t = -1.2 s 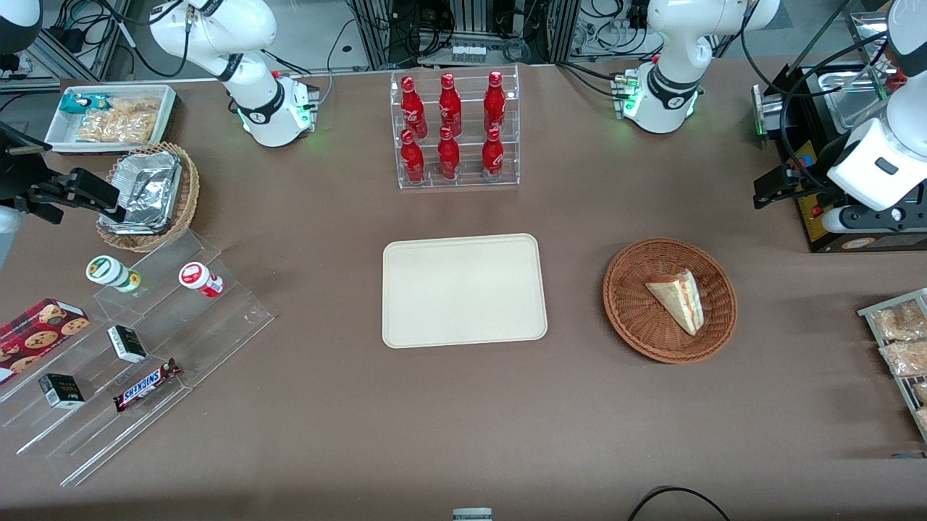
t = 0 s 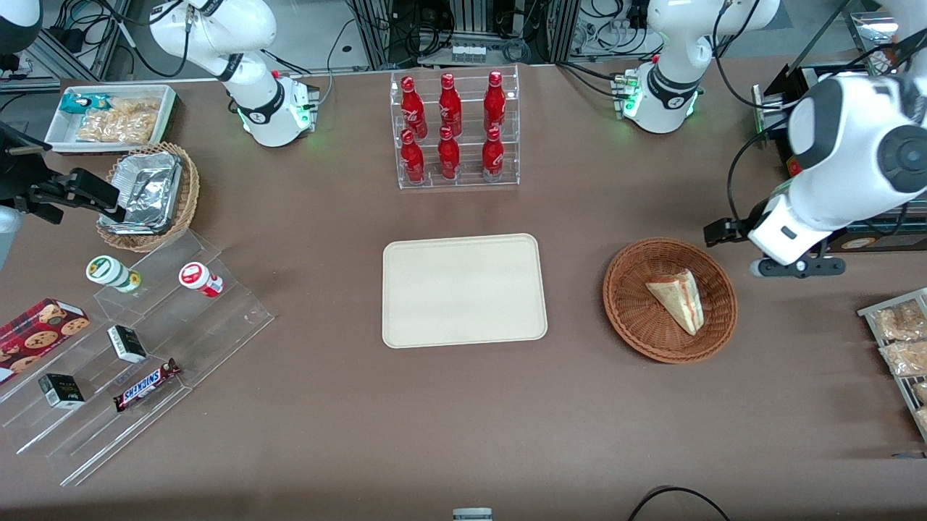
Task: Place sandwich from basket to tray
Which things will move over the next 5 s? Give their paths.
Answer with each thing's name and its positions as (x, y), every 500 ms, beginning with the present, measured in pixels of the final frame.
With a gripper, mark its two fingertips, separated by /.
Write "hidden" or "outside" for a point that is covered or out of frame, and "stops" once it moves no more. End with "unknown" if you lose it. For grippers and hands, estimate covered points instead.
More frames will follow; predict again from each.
triangular sandwich: (678, 300) (678, 300) (678, 300) (678, 300) (678, 300) (678, 299) (666, 294) (616, 292) (551, 294) (511, 293) (489, 293)
gripper: (710, 242)/(758, 241) (691, 260)/(734, 259) (681, 277)/(716, 261) (673, 292)/(700, 268) (667, 294)/(694, 269) (670, 294)/(685, 279) (675, 278)/(682, 273) (610, 268)/(616, 266) (550, 276)/(556, 275) (492, 274)/(498, 273) (464, 269)/(470, 268)

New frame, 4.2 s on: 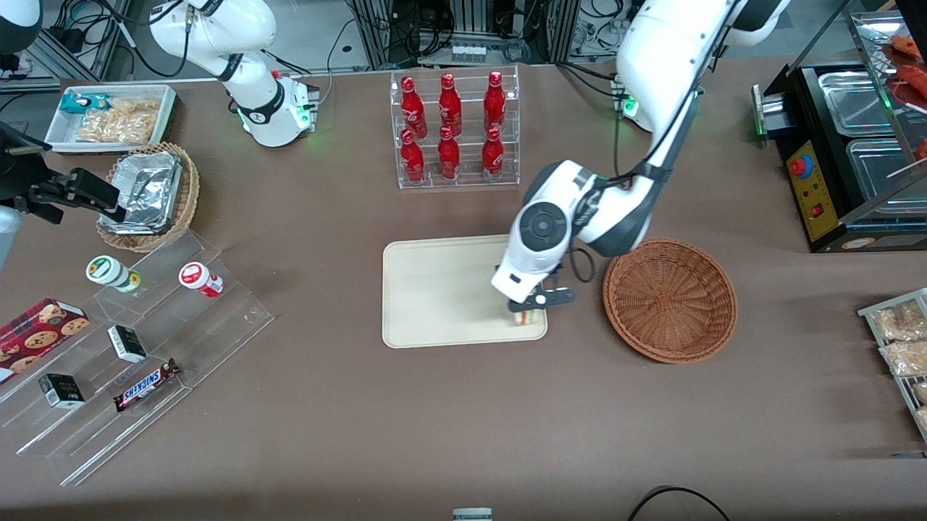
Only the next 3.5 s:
triangular sandwich: (524, 294) (503, 293) (481, 293) (463, 292) stops
gripper: (523, 277)/(529, 276) (479, 271)/(485, 270) (461, 270)/(467, 269) (449, 276)/(474, 271) (455, 271)/(495, 262) (505, 278)/(547, 264) (558, 281)/(601, 269) (629, 260)/(676, 250)

